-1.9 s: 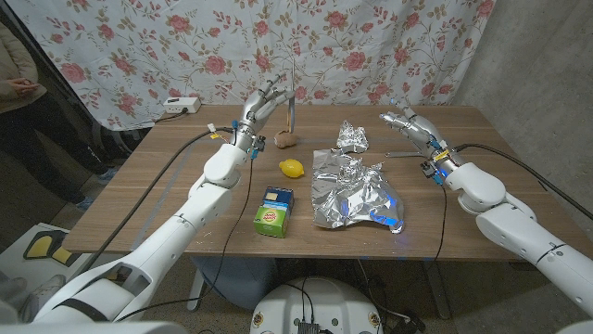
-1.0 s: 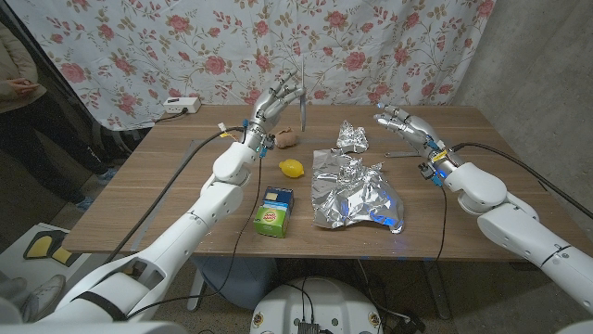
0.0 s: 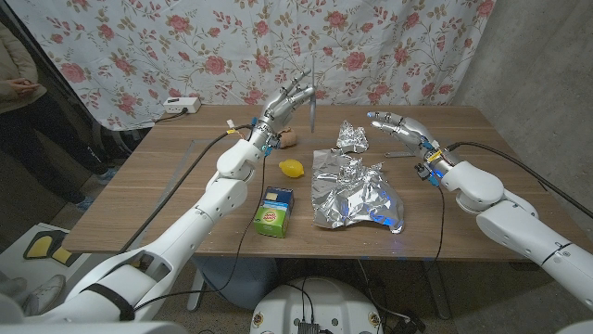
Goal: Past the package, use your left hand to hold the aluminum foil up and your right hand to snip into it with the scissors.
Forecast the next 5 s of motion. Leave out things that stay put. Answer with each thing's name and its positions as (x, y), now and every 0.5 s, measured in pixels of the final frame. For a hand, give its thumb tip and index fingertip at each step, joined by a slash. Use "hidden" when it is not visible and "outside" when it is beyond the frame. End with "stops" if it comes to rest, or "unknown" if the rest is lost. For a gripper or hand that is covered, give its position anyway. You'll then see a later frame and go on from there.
scissors with grey and orange handles: (312, 96) (316, 96) (320, 96) (321, 95) (323, 95) (324, 95) (324, 96) (325, 96) stops
left robot hand: (315, 89)/(309, 86) (319, 89)/(314, 86) (322, 89)/(317, 86) (324, 88)/(319, 86) (325, 88)/(320, 86) (326, 88)/(321, 86) (327, 89)/(322, 87) (328, 89)/(323, 87) stops
right robot hand: (372, 123)/(368, 114) (372, 125)/(366, 116) (372, 126)/(365, 119) (370, 128)/(364, 119) (367, 129)/(360, 120) (363, 130)/(356, 120) (360, 130)/(354, 120) (357, 130)/(351, 120) stops

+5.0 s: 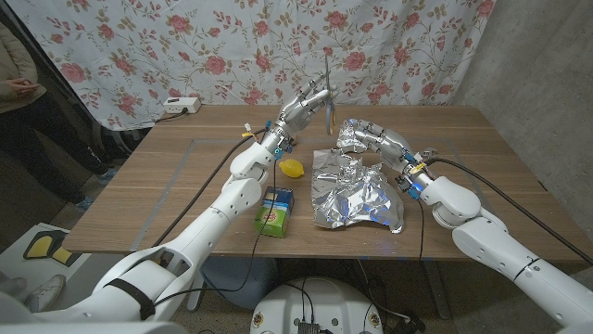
scissors with grey and orange handles: (329, 98) (330, 98) (331, 98) (332, 98) (333, 99) (334, 99) (335, 100) (337, 102) (339, 103) stops
left robot hand: (332, 92)/(326, 90) (333, 92)/(327, 90) (334, 92)/(328, 90) (335, 92)/(329, 90) (336, 93)/(330, 91) (337, 94)/(331, 92) (338, 95)/(333, 93) (339, 95)/(334, 94) (340, 96)/(336, 95) stops

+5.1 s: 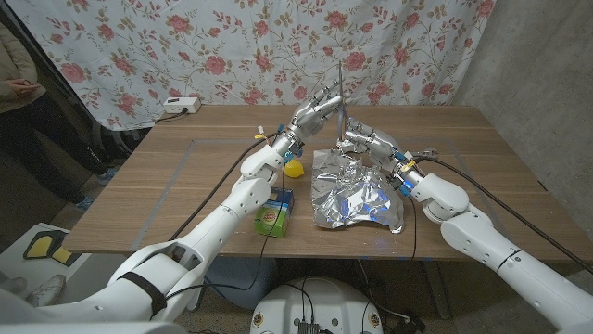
scissors with grey and orange handles: (342, 105) (344, 106) (345, 107) (346, 109) (346, 110) (345, 112) (345, 115) stops
left robot hand: (343, 98)/(338, 97) (345, 99)/(340, 98) (346, 101)/(341, 99) (347, 103)/(342, 100) (347, 104)/(343, 101) (347, 104)/(343, 102) (348, 105)/(344, 103) stops
right robot hand: (346, 134)/(339, 122) (347, 134)/(337, 122) (346, 135)/(336, 122) (345, 136)/(332, 122) (343, 137)/(329, 123) (342, 138)/(327, 125) (341, 140)/(327, 126) (341, 142)/(326, 129) (341, 143)/(325, 131) (342, 144)/(323, 133) (343, 145)/(322, 136)

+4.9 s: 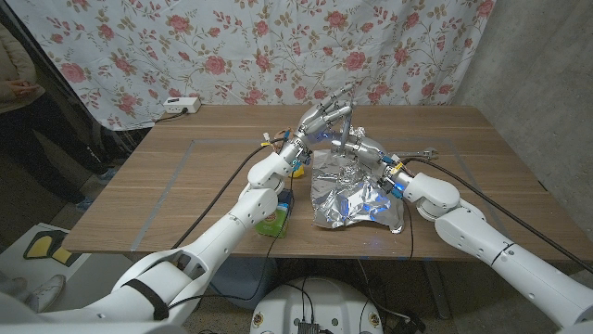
scissors with grey and orange handles: (347, 119) (347, 119) (346, 120) (345, 121) (344, 121) (343, 122) (343, 124) (344, 127) (348, 129) (353, 128) (360, 126)
left robot hand: (352, 109)/(347, 104) (349, 108)/(345, 103) (348, 108)/(344, 104) (347, 108)/(343, 104) (346, 108)/(341, 104) (344, 108)/(340, 104) (343, 109)/(339, 105) (341, 109)/(337, 105) (334, 101)/(339, 98) (332, 96)/(338, 93) (316, 93)/(321, 88)
right robot hand: (343, 145)/(322, 135) (343, 146)/(325, 139) (343, 148)/(327, 142) (343, 149)/(329, 143) (343, 150)/(330, 144) (343, 151)/(332, 145) (344, 152)/(334, 147) (347, 153)/(335, 148) (348, 155)/(338, 151) (351, 155)/(341, 149) (356, 153)/(346, 146)

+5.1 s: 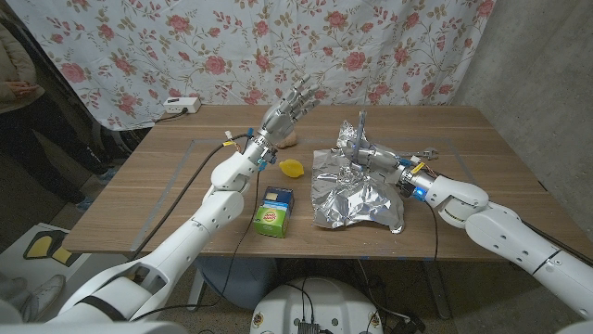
scissors with grey and orange handles: (361, 125) (367, 127) (372, 128) (371, 130) (367, 134) (362, 141) (357, 150) (354, 160) (351, 163) (348, 163) (346, 163)
left robot hand: (312, 92)/(318, 87) (297, 94)/(304, 89) (282, 96)/(290, 91) (272, 99)/(280, 94) (261, 100)/(270, 94) (251, 101)/(258, 95) (245, 103)/(253, 96) (244, 106)/(253, 99) stops
right robot hand: (357, 152)/(347, 146) (362, 155)/(353, 149) (368, 158)/(359, 152) (368, 160)/(358, 156) (364, 165)/(355, 165) (360, 172)/(351, 175) (357, 181)/(348, 185) (357, 190)/(347, 195) (356, 192)/(346, 198) (354, 190)/(345, 198) (352, 189)/(342, 198)

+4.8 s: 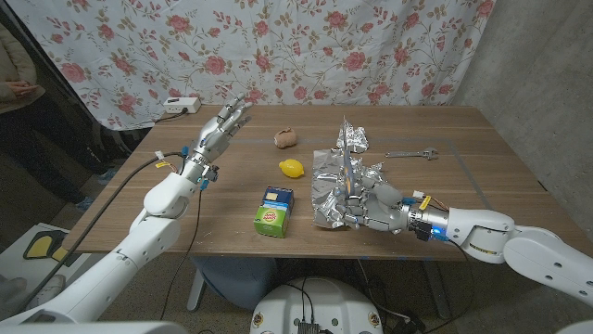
scissors with grey and orange handles: (347, 162) (345, 163) (348, 161) (351, 158) (351, 157) (352, 156) (359, 158) (364, 158) stops
left robot hand: (245, 109)/(251, 103) (246, 110)/(251, 100) (248, 107)/(254, 96) (246, 109)/(251, 98) (244, 112)/(249, 101) (242, 114)/(248, 103) (245, 115)/(249, 104) (253, 120)/(257, 109) (262, 132)/(266, 117) (274, 145)/(280, 124) (290, 157)/(296, 133)
right robot hand: (353, 188)/(344, 198) (350, 189)/(340, 198) (349, 189)/(338, 195) (351, 188)/(337, 191) (353, 185)/(337, 189) (355, 184)/(338, 187) (361, 185)/(344, 187) (367, 185)/(349, 187) (369, 183)/(351, 185) stops

